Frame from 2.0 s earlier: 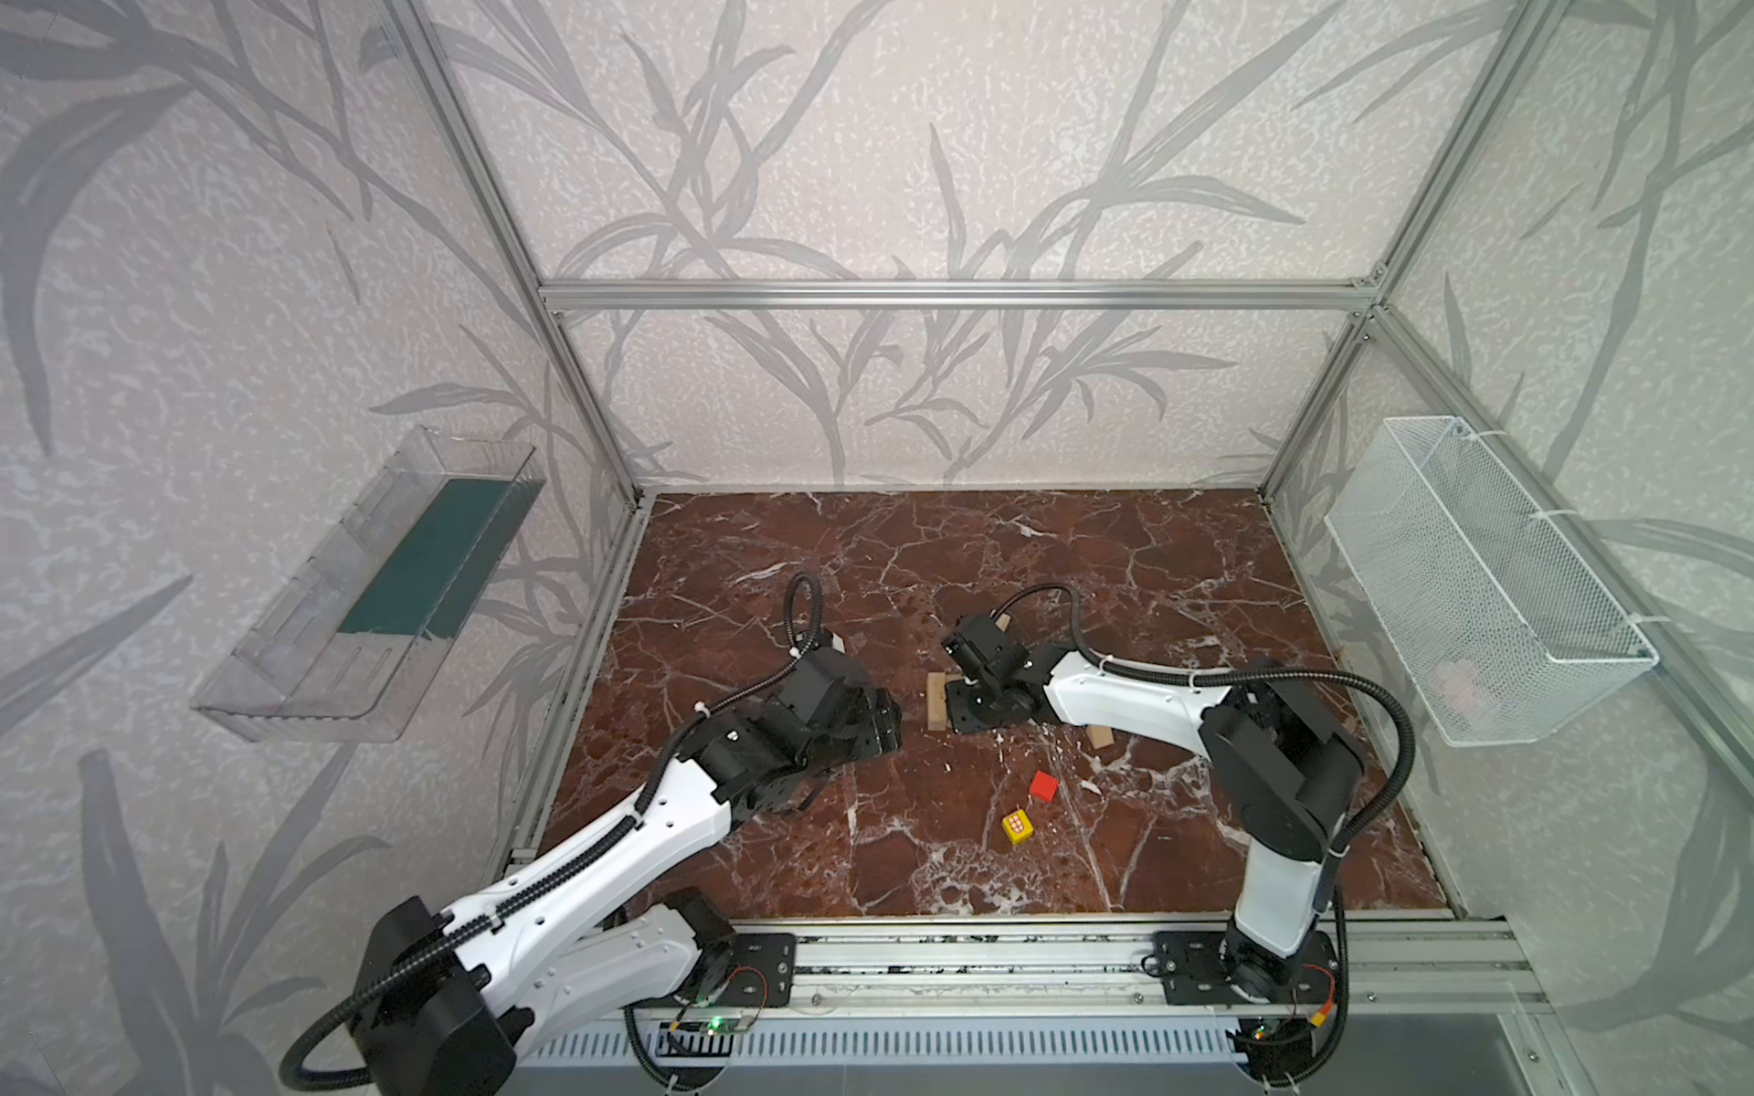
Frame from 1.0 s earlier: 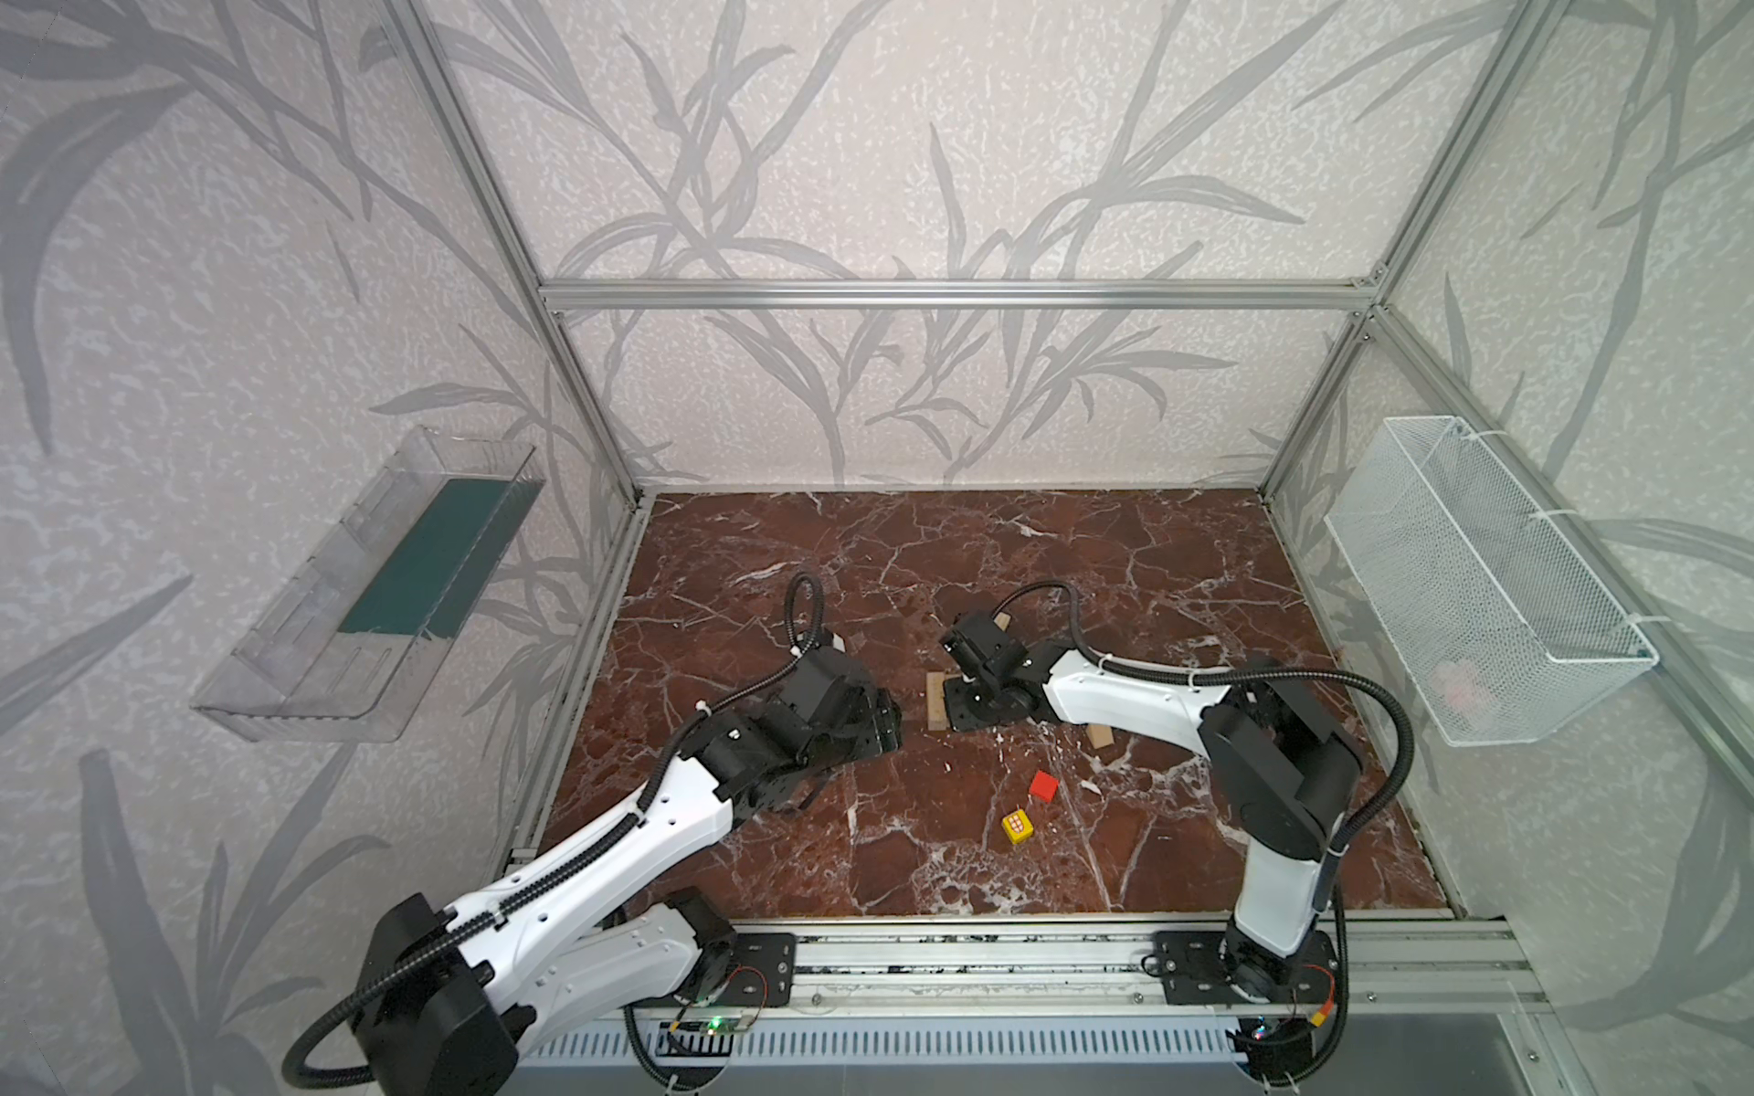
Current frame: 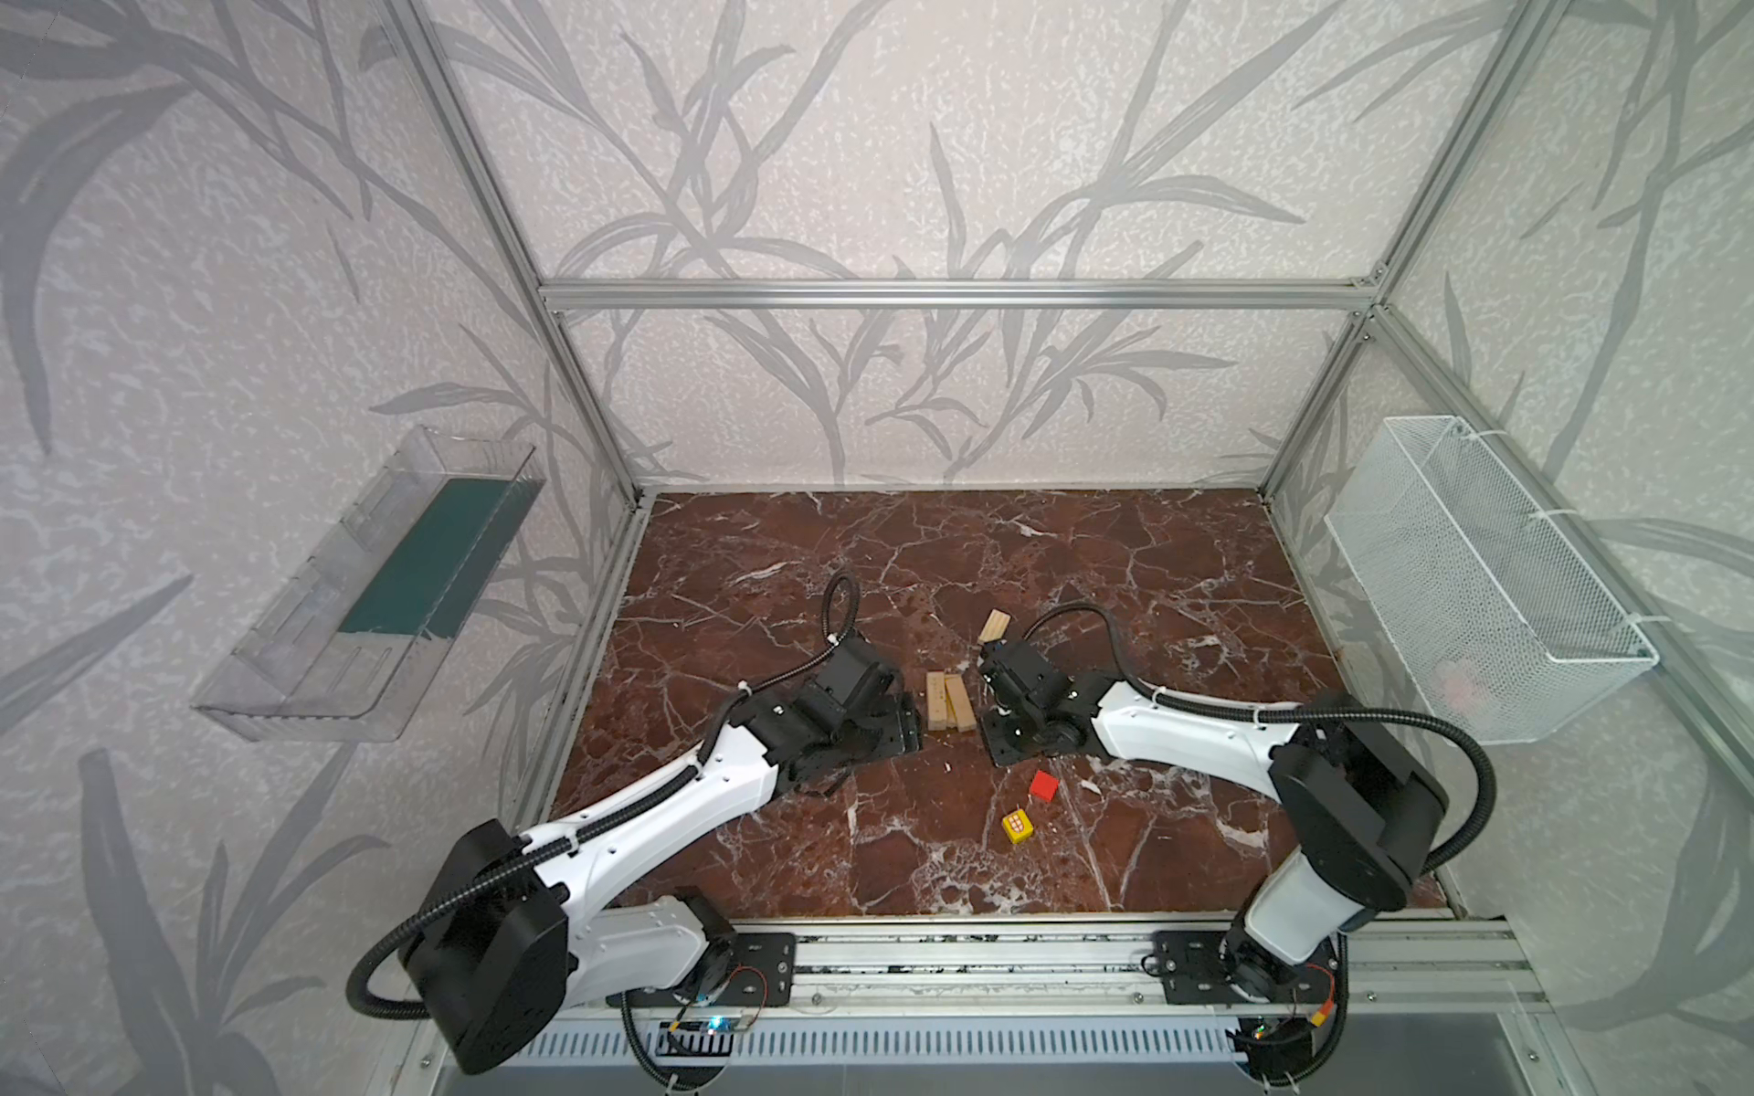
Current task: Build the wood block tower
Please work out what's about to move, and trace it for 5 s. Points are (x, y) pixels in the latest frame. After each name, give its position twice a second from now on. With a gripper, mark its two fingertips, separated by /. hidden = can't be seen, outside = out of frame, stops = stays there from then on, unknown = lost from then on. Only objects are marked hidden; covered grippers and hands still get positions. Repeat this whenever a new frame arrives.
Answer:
robot's right gripper: (987, 740)/(1006, 734) (979, 741)/(996, 736) (973, 738)/(988, 731) (962, 733)/(977, 726) (974, 712)/(985, 707) (980, 724)/(988, 721) (966, 721)/(973, 719) (965, 719)/(971, 717) (968, 716)/(973, 714) (979, 697)/(984, 696) (1016, 685)/(1025, 684)

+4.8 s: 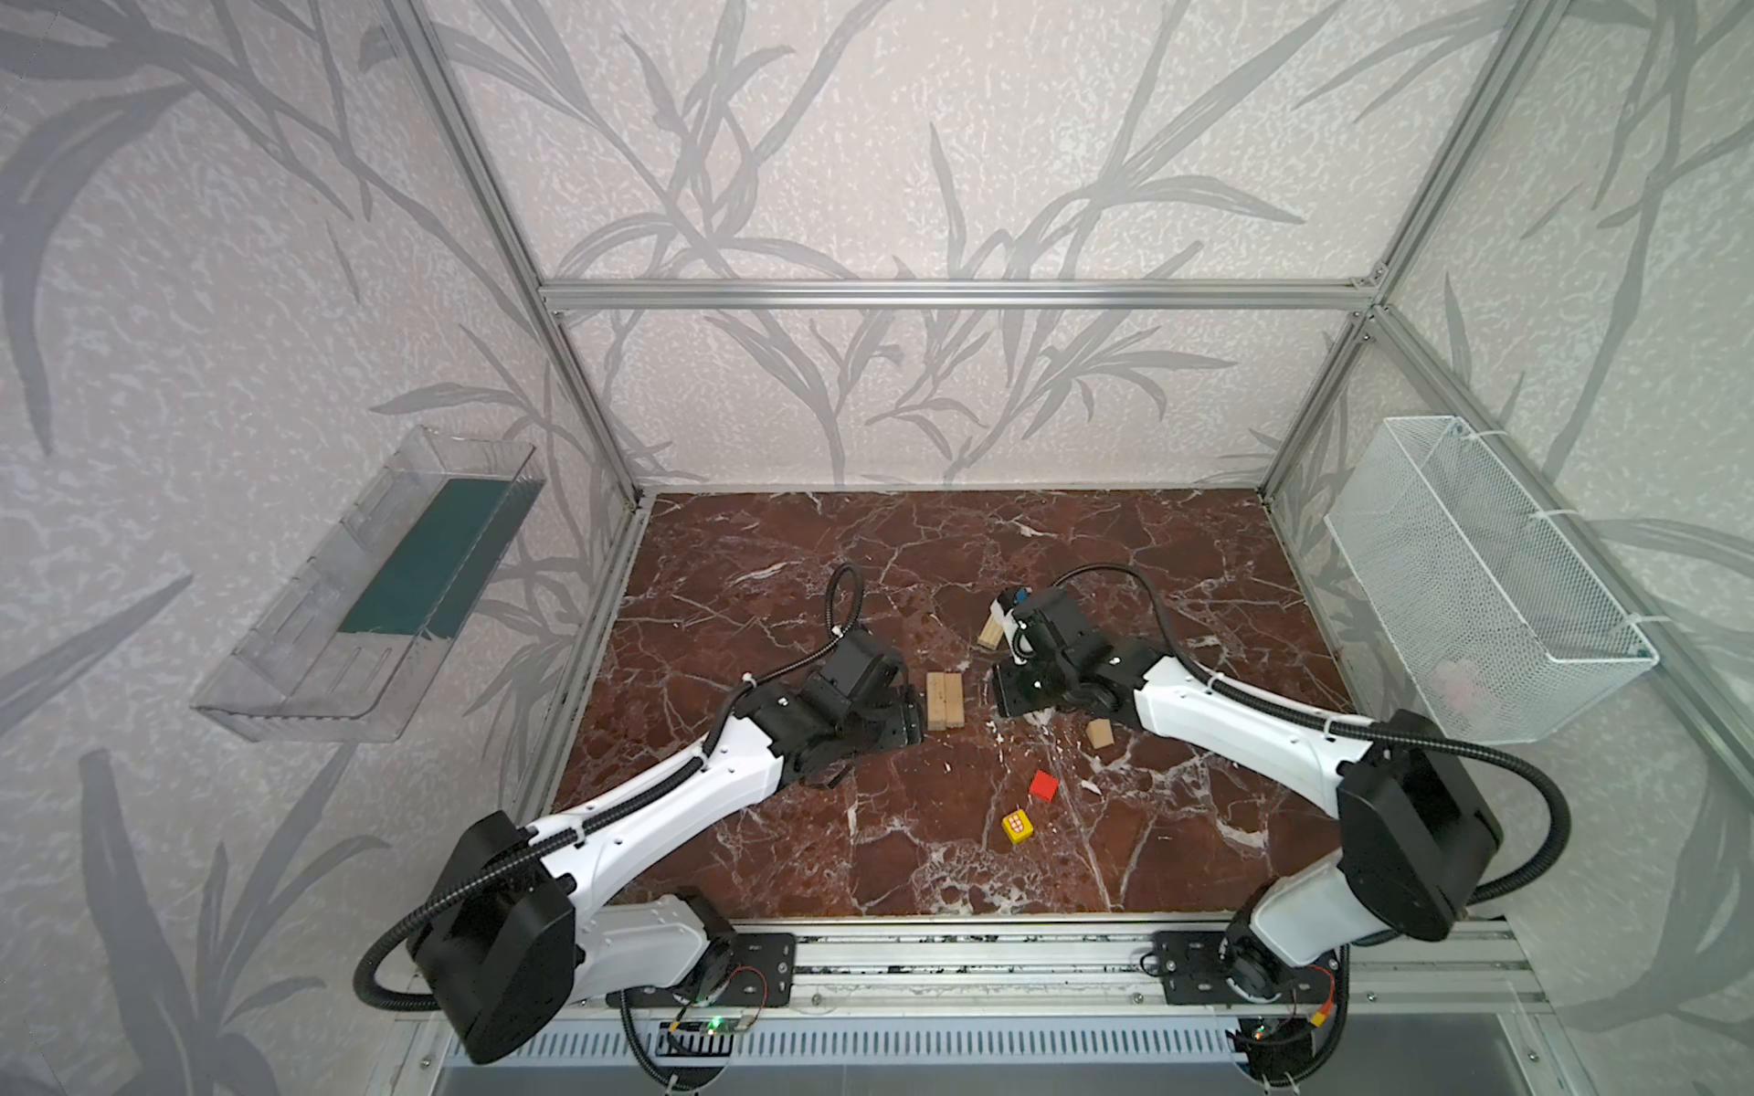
green rectangular block: hidden (1030, 677) (1030, 677) (1030, 677) (1030, 677) (1030, 677) (1030, 677) (1032, 684) (1007, 686) (959, 683) (946, 688)
robot's left gripper: (868, 725)/(920, 714) (888, 713)/(941, 708) (916, 720)/(968, 719) (926, 711)/(977, 710) (921, 707)/(978, 707) (900, 704)/(968, 703) (891, 707)/(960, 706) (881, 710)/(950, 709) (852, 715)/(922, 711) (812, 734)/(883, 723) (800, 740)/(871, 728)
robot's right gripper: (992, 685)/(998, 683) (1061, 689)/(1078, 689) (1065, 706)/(1099, 706) (1019, 675)/(1063, 682) (1006, 664)/(1046, 673) (997, 664)/(1028, 665) (1005, 673)/(1030, 671) (1009, 682)/(1030, 678) (998, 682)/(1021, 678) (926, 674)/(949, 670) (929, 680)/(952, 679)

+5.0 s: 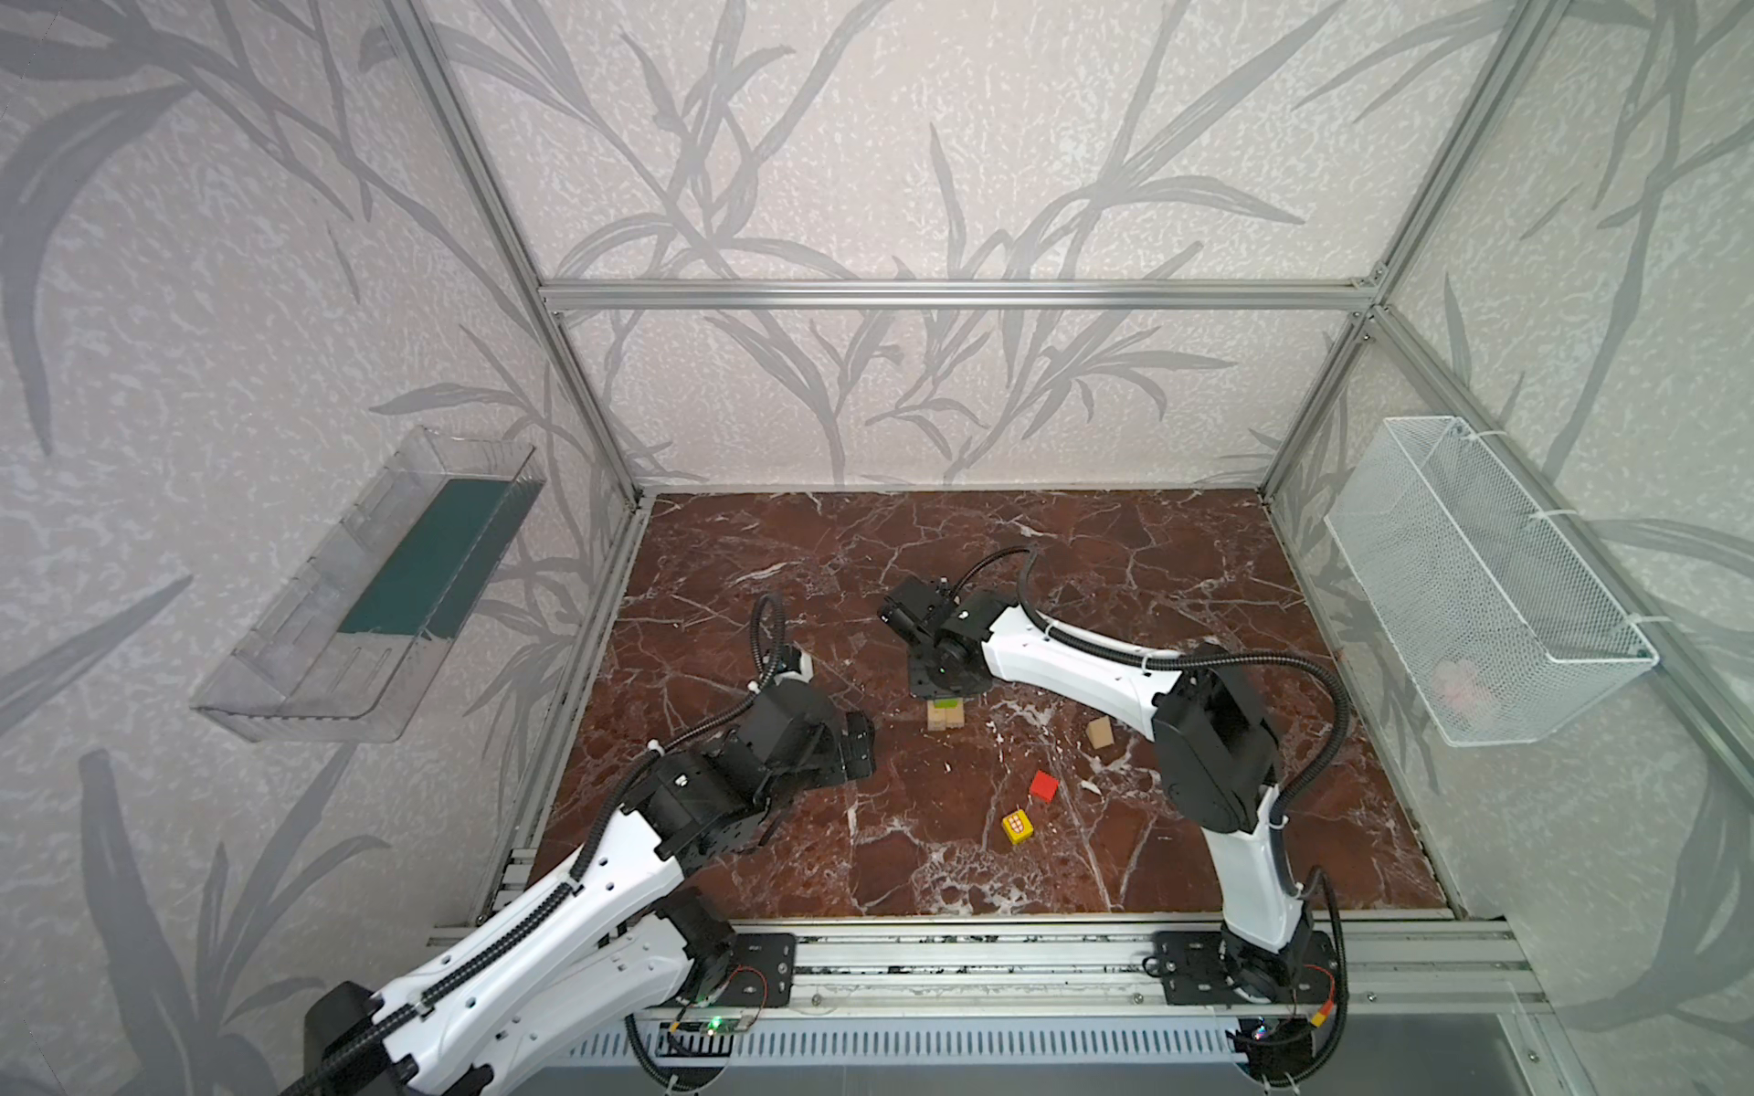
robot's left gripper: (800, 740)/(871, 728) (799, 745)/(869, 732) (799, 745)/(870, 732) (799, 747)/(869, 733) (798, 746)/(869, 732) (799, 747)/(869, 733) (795, 720)/(867, 709) (838, 663)/(909, 660) (849, 670)/(917, 675) stops
robot's right gripper: (929, 680)/(952, 679) (933, 680)/(955, 680) (934, 684)/(956, 683) (934, 687)/(957, 687) (934, 687)/(956, 687) (929, 685)/(959, 684) (923, 660)/(966, 658) (973, 638)/(1020, 644) (968, 626)/(1016, 632) stops

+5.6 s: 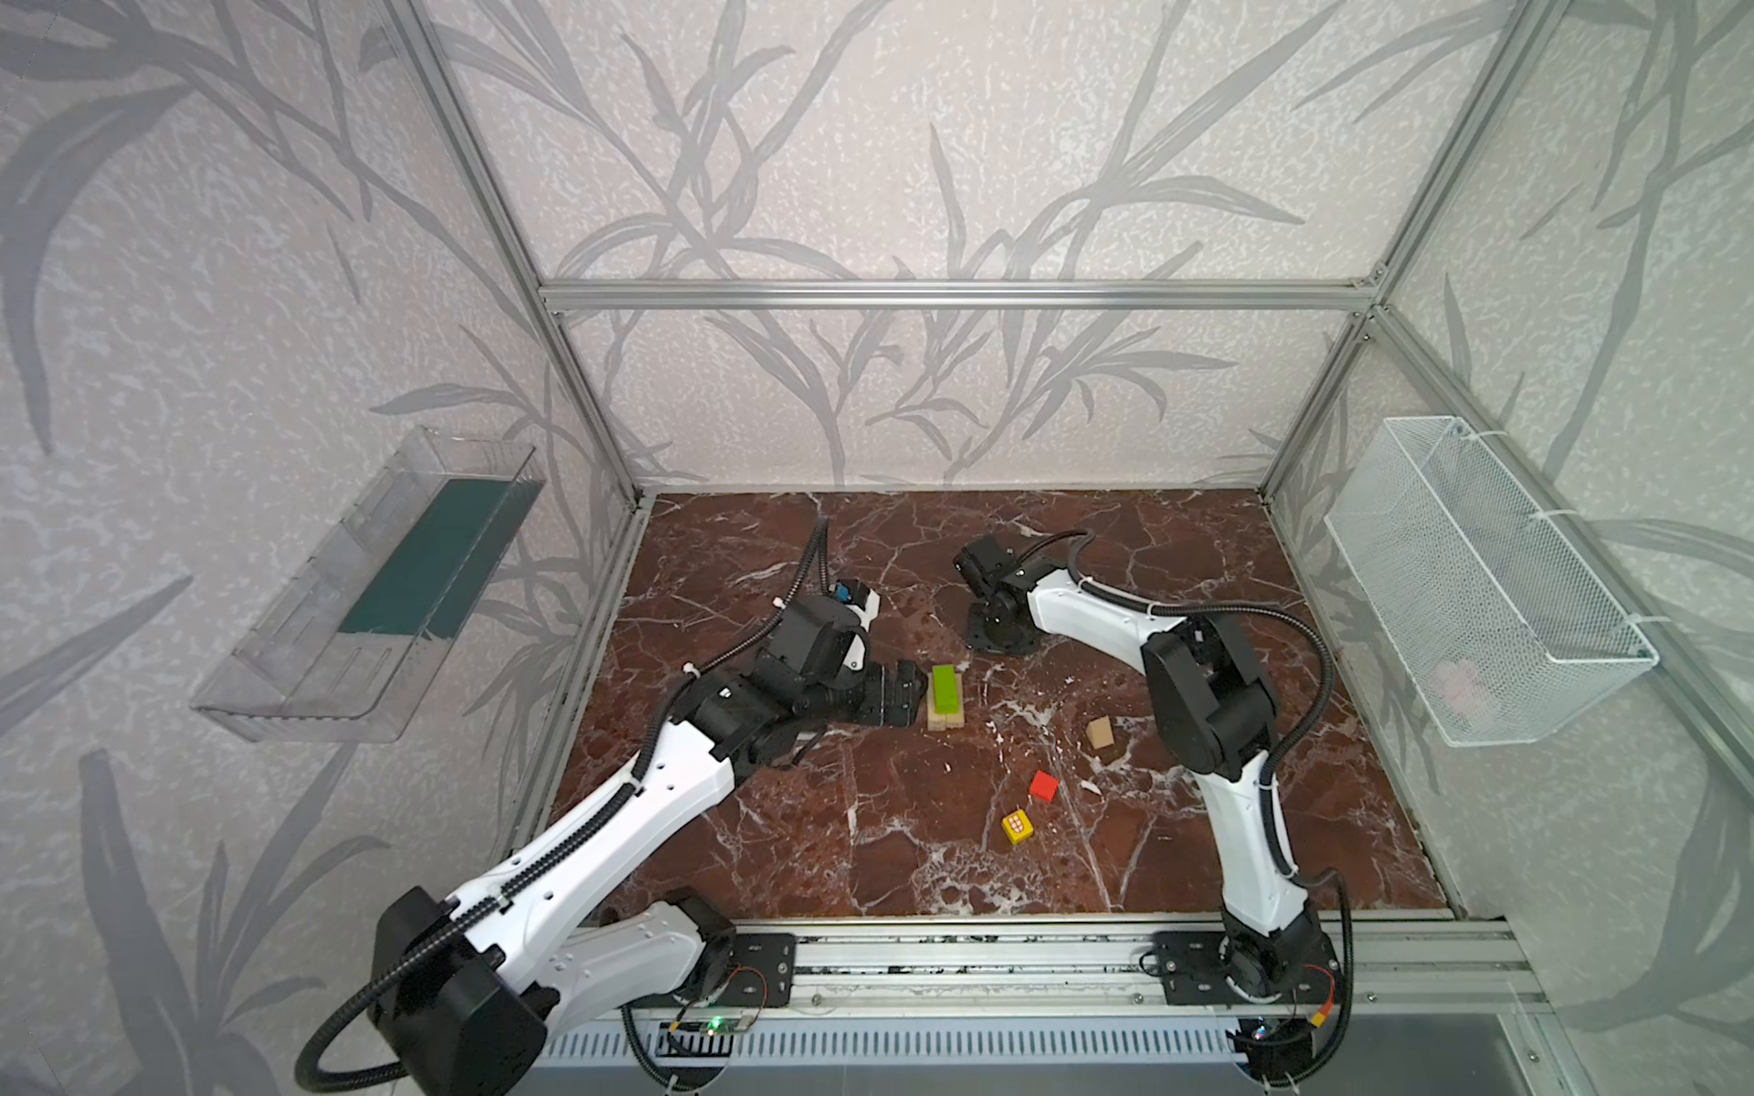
robot's left gripper: (860, 677)/(928, 685) (875, 688)/(943, 701) (872, 686)/(941, 701) (870, 688)/(939, 703) (861, 682)/(930, 694) (836, 667)/(906, 671) (826, 665)/(896, 664) stops
robot's right gripper: (983, 642)/(1003, 644) (1009, 704)/(1030, 704) (1004, 697)/(1029, 698) (1009, 697)/(1030, 696) (990, 671)/(1013, 669) (948, 662)/(971, 660) (933, 675)/(955, 673) stops

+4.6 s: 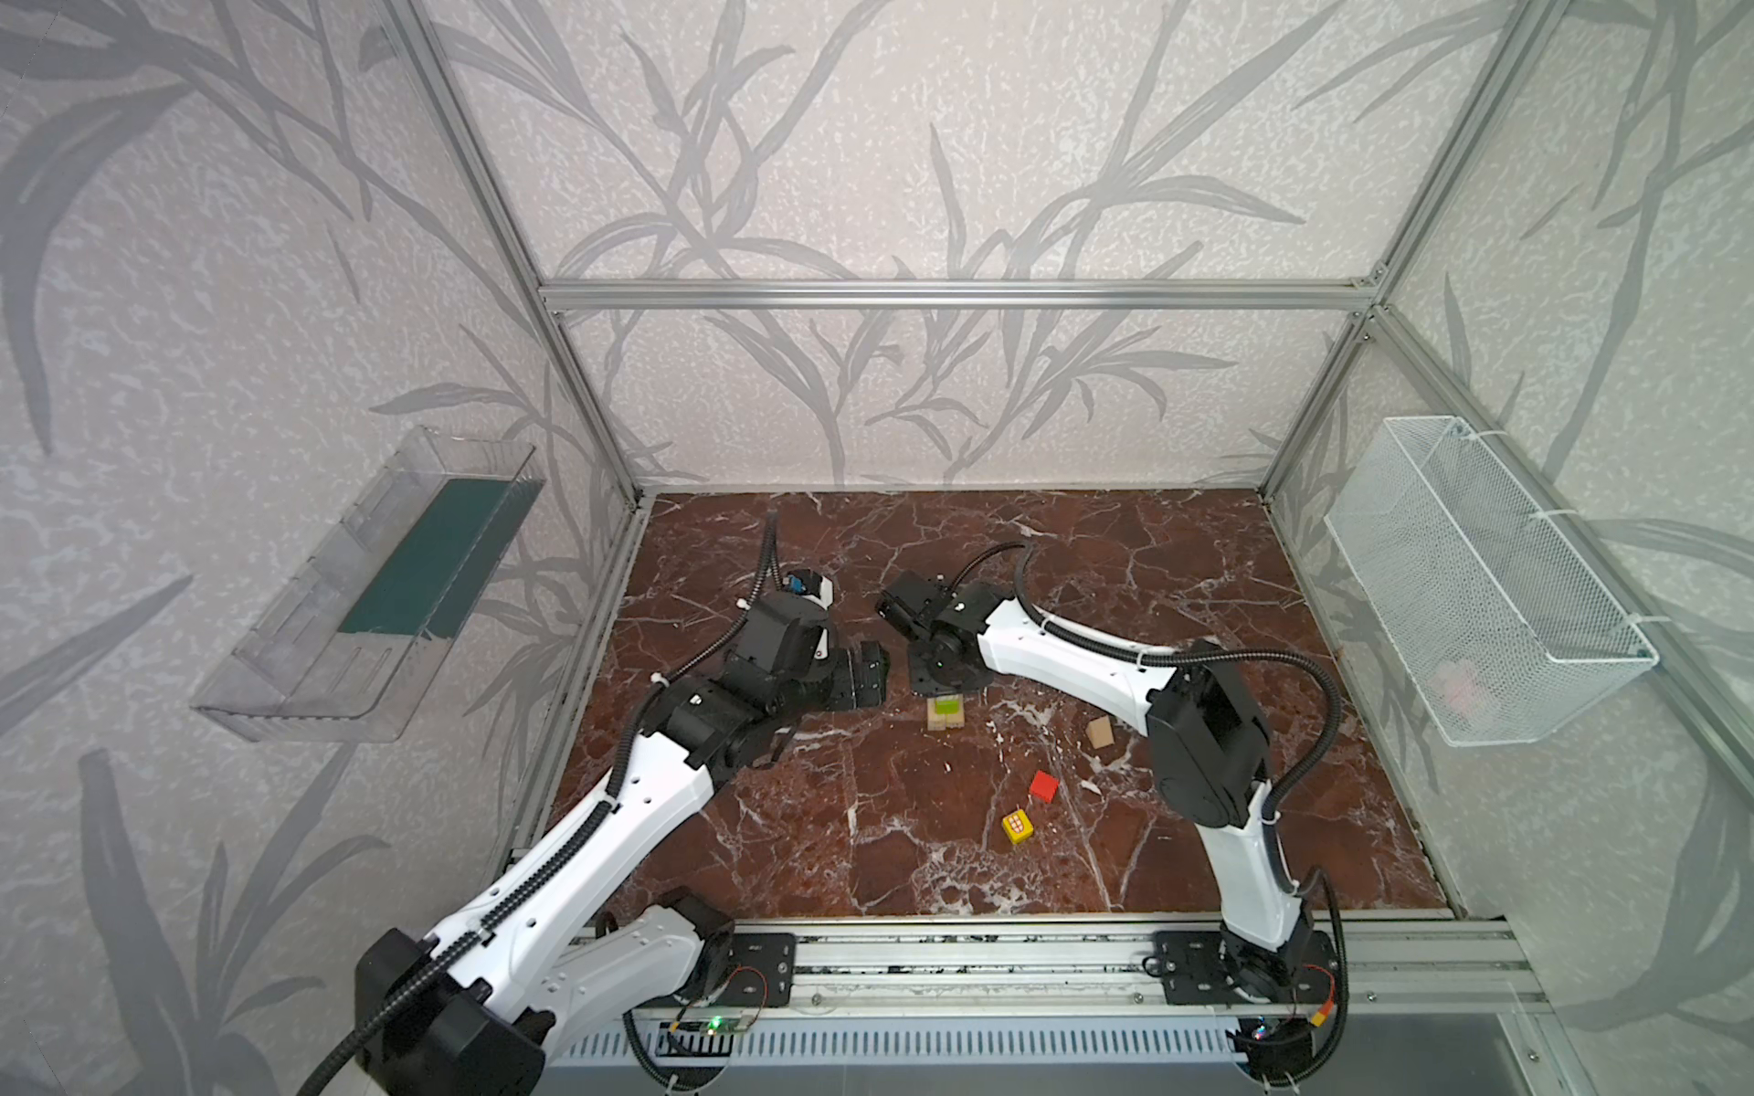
robot's left gripper: (816, 663)/(886, 659) (815, 662)/(885, 658) (815, 662)/(885, 658) (815, 662)/(885, 658) (815, 662)/(885, 658) (815, 662)/(885, 658) (817, 676)/(887, 667) (888, 773)/(959, 770) (962, 816)/(1035, 816) stops
robot's right gripper: (932, 680)/(954, 677) (927, 681)/(957, 678) (931, 684)/(956, 681) (929, 690)/(958, 688) (928, 690)/(956, 687) (928, 685)/(964, 683) (961, 698)/(1013, 694) (1026, 750)/(1083, 745) (1070, 788)/(1133, 795) (1090, 776)/(1152, 791) (1089, 773)/(1149, 788)

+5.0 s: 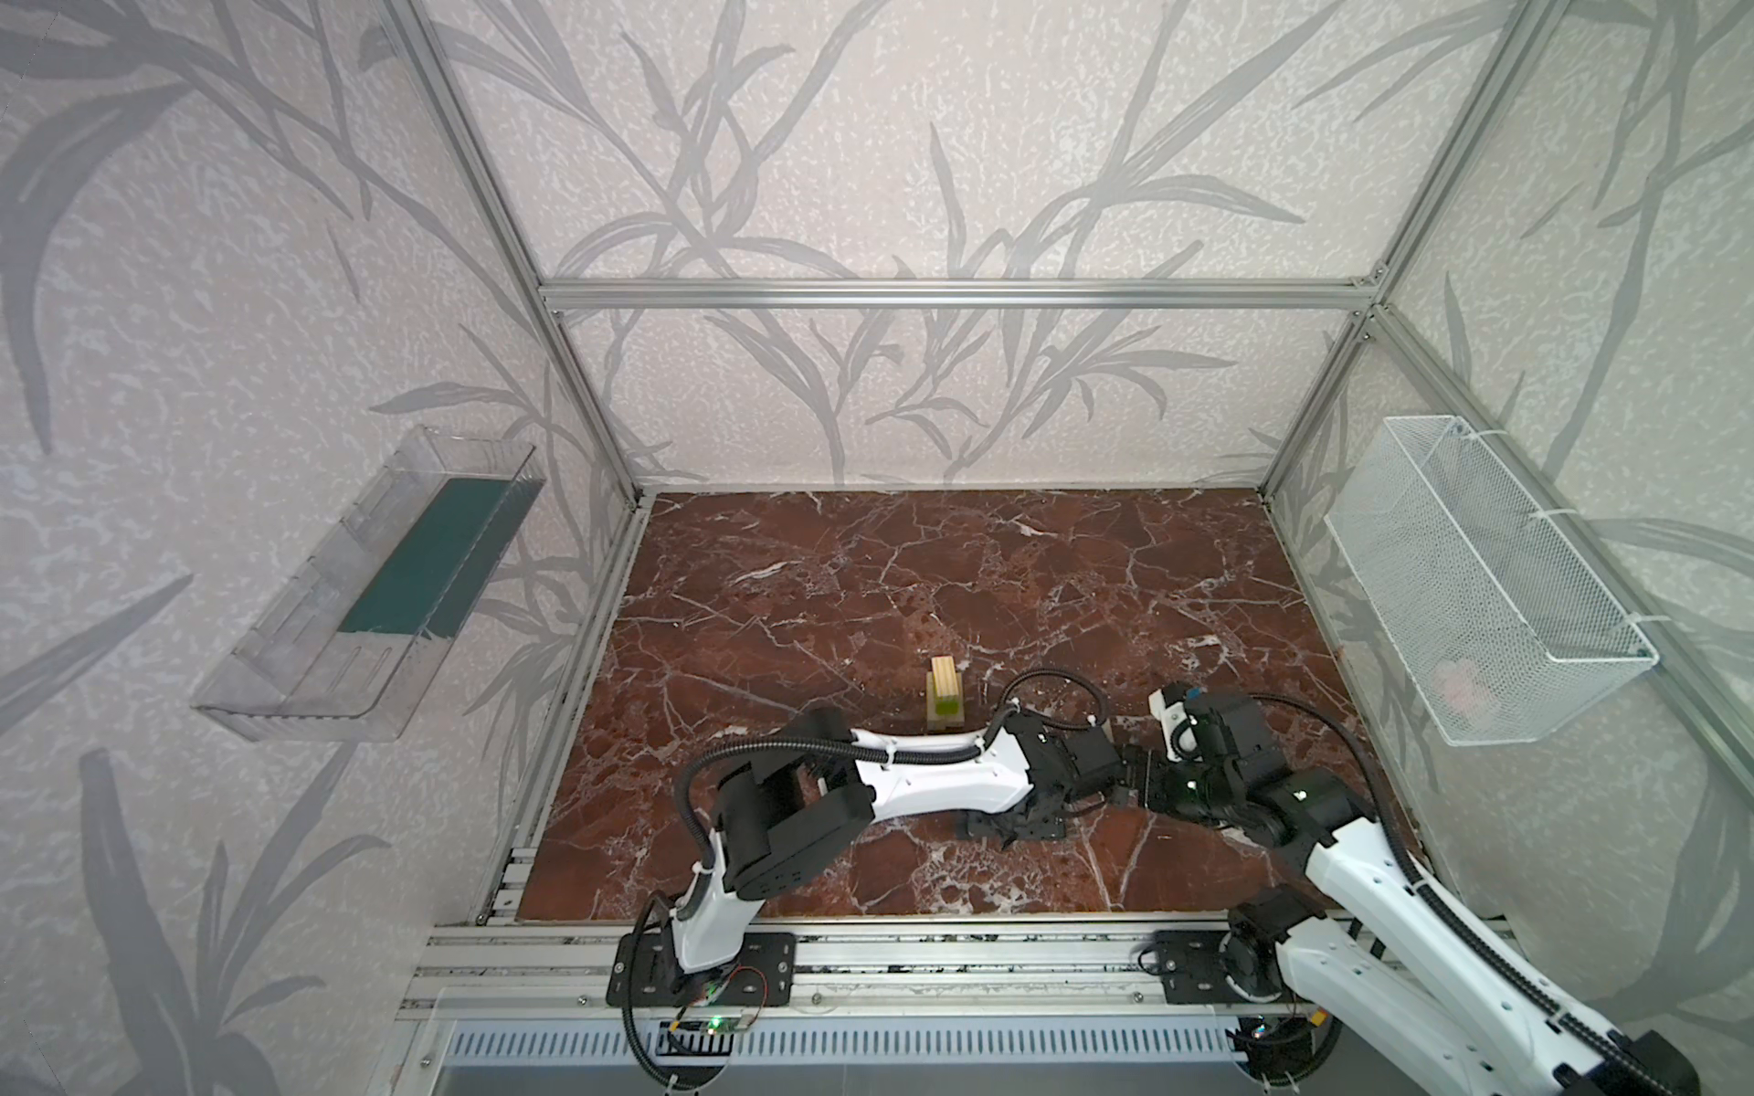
robot's left gripper: (969, 822)/(1033, 822) (969, 828)/(1011, 829) (984, 833)/(1010, 833) (989, 829)/(1007, 830) (955, 766)/(973, 766) (929, 702)/(946, 700) (939, 676)/(956, 675) stops
robot's right gripper: (1089, 773)/(1150, 789) (1080, 770)/(1137, 783) (1078, 772)/(1134, 785) (1072, 777)/(1126, 787) (1030, 793)/(1076, 776) (989, 766)/(1029, 722) (988, 765)/(1029, 719) (993, 753)/(1037, 708) stops

